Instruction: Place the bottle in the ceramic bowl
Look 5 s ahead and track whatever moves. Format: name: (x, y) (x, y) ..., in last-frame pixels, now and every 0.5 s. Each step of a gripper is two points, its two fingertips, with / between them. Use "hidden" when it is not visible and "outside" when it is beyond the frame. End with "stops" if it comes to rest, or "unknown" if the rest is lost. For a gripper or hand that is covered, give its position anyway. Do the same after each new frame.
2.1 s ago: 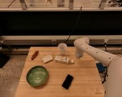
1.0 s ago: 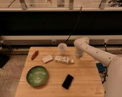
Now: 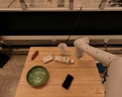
white labelled plastic bottle: (64, 60) (64, 60) (64, 60) (64, 60) (64, 60) (64, 60) (64, 60) (62, 61) (60, 62) (59, 62) (57, 63)
green ceramic bowl: (37, 76) (37, 76) (37, 76) (37, 76) (37, 76) (37, 76) (37, 76) (36, 76) (36, 77) (35, 77) (34, 77)
robot's right gripper: (77, 64)/(76, 60) (76, 65)/(72, 56) (74, 65)/(71, 55) (72, 66)/(69, 56) (68, 67)/(65, 57) (65, 67)/(62, 57) (64, 66)/(62, 57) (63, 63)/(63, 59) (64, 62)/(64, 61) stops

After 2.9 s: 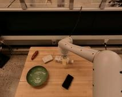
white labelled plastic bottle: (64, 60) (62, 61) (61, 61) (59, 62) (57, 63) (56, 64) (54, 65) (53, 66) (51, 66) (49, 67) (48, 68)
green ceramic bowl: (37, 76) (37, 76) (36, 77) (35, 77) (34, 77) (34, 77) (33, 78) (32, 78) (31, 78) (31, 79) (30, 79)
robot's right gripper: (64, 66)/(62, 57) (63, 64)/(62, 59) (64, 62)/(64, 61) (64, 62)/(64, 61) (65, 62)/(65, 61) (64, 62)/(64, 62) (61, 64)/(61, 63) (59, 65)/(59, 64) (57, 66)/(56, 65) (52, 68)/(52, 67) (48, 69)/(48, 68)

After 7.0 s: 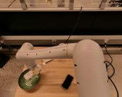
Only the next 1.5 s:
white labelled plastic bottle: (34, 72) (32, 74) (31, 76) (30, 77)
robot's right gripper: (35, 73)/(35, 72) (32, 76)/(31, 76) (30, 78)/(29, 78) (33, 81)/(27, 76)

